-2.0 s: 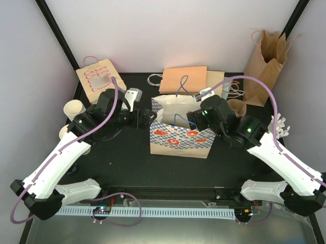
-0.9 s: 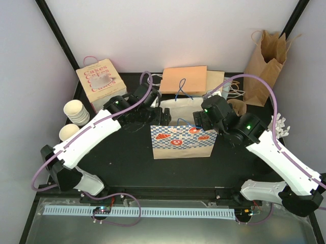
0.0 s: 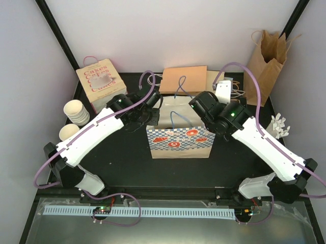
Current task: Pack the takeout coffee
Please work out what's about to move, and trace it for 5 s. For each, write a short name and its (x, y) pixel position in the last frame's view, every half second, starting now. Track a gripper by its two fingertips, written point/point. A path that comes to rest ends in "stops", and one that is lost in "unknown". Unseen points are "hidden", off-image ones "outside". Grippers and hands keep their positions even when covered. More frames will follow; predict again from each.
blue checkered paper bag: (181, 128) (180, 128) (175, 128) (172, 131) (171, 134) (170, 135) (169, 136) (169, 137) (169, 140) (169, 142) (169, 143)
coffee cup with black lid: (169, 137) (167, 136) (163, 133) (161, 131) (160, 134) (159, 136) (159, 137) (158, 137) (158, 137) (160, 136) (161, 136)
robot's left gripper: (152, 118)/(153, 118) (150, 118)/(150, 118) (147, 115)/(147, 115) (143, 119)/(143, 119) (143, 122)/(143, 122) stops
robot's right gripper: (219, 98)/(244, 98) (205, 94)/(231, 92) (196, 113)/(220, 106) (191, 118)/(212, 107) (181, 130)/(197, 114) (176, 130)/(188, 115) (185, 123)/(196, 112) (188, 122)/(191, 117) (184, 118)/(185, 117) (185, 118)/(185, 118) (183, 124)/(183, 124)

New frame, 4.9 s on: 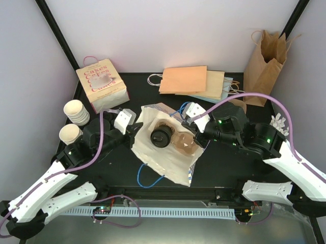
blue checkered paper bag: (169, 144) (169, 140) (164, 122) (155, 115) (151, 108) (147, 101) stops
coffee cup with black lid: (161, 136) (160, 138) (154, 131) (148, 123) hidden hidden hidden hidden hidden hidden hidden
brown pulp cup carrier: (176, 138) (174, 140) (168, 138) hidden hidden hidden hidden hidden hidden hidden hidden
robot's left gripper: (142, 123)/(142, 123) (144, 120)/(144, 120) (138, 107)/(138, 107) (129, 99)/(129, 99) (119, 93)/(119, 93) (109, 91)/(123, 89) (95, 101)/(115, 99) (104, 132)/(120, 129) (102, 140)/(118, 132) (87, 120)/(105, 111) (73, 104)/(86, 100)
robot's right gripper: (183, 124)/(183, 124) (183, 117)/(183, 117) (178, 100)/(180, 98) (171, 92)/(189, 80) (185, 101)/(206, 89) (192, 115)/(213, 106) (194, 118)/(216, 115) (196, 126)/(217, 125) (193, 129)/(213, 129) (195, 128)/(214, 128) (195, 127)/(215, 126)

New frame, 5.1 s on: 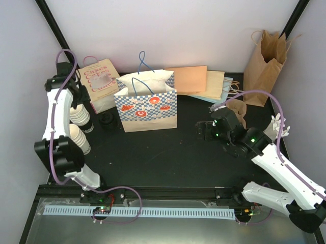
single black paper cup: (76, 110) (76, 110) (76, 110) (74, 109) (73, 106) (74, 104) (72, 102) (71, 93) (97, 116) (126, 141) (149, 142)
robot's left gripper: (74, 103)/(86, 100) (79, 105)/(84, 103) (82, 105)/(82, 105) (81, 106)/(82, 106) (80, 102)/(80, 102) (81, 101)/(81, 101) (77, 97)/(78, 97) (71, 86)/(71, 86) (98, 116)/(98, 116) (128, 139)/(129, 139) (161, 140)/(162, 140)
robot's right gripper: (196, 126)/(216, 125) (197, 127)/(217, 125) (197, 127)/(216, 125) (197, 127)/(216, 125) (197, 127)/(216, 126) (196, 128)/(216, 126) (196, 128)/(216, 126) (196, 128)/(215, 126) (192, 128)/(211, 126) (193, 131)/(212, 130) (200, 132)/(220, 133)

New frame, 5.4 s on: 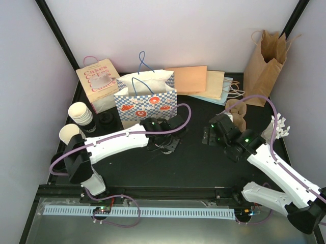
robot's left gripper: (171, 141)/(171, 141) (172, 147)/(175, 149) (169, 141)/(183, 150) (158, 128)/(177, 138) (144, 126)/(163, 133) (143, 127)/(162, 136) (148, 131)/(165, 141) (148, 132)/(165, 143) stops
robot's right gripper: (205, 133)/(225, 135) (207, 133)/(227, 137) (209, 133)/(230, 138) (215, 134)/(235, 142) (223, 142)/(240, 152) (240, 153)/(240, 153) (264, 158)/(264, 158) (275, 159)/(275, 159) (274, 159)/(274, 159) (270, 158)/(270, 158) (262, 156)/(262, 156)

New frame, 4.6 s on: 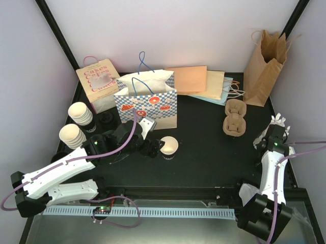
robot's right gripper: (268, 158)/(268, 158) (259, 156)/(259, 156) (261, 157)/(261, 157) (270, 154)/(270, 154) (274, 153)/(274, 153) (275, 153)/(275, 153) (275, 153)/(275, 153) (277, 154)/(277, 154) (276, 153)/(276, 153) (271, 155)/(271, 155) (275, 158)/(275, 158)

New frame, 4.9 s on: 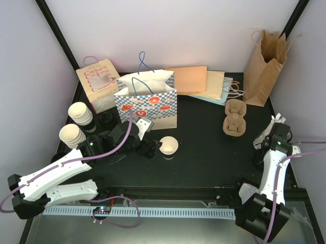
stack of black lids: (263, 159) (263, 159) (263, 159) (263, 159) (263, 159) (263, 159) (262, 158) (261, 157) (258, 157) (251, 156) (245, 155)
jar of white wrapped straws: (271, 132) (271, 132) (271, 132) (271, 132) (271, 132) (271, 132) (271, 132) (271, 132) (271, 132) (268, 129) (266, 128)
robot's right gripper: (274, 157)/(274, 157) (277, 161)/(277, 161) (280, 160)/(280, 160) (284, 155)/(286, 165) (286, 156)/(288, 171) (281, 154)/(283, 169) (278, 155)/(278, 169) (274, 154)/(275, 167) (272, 153)/(273, 165) (260, 147)/(262, 160) (257, 147)/(258, 159)

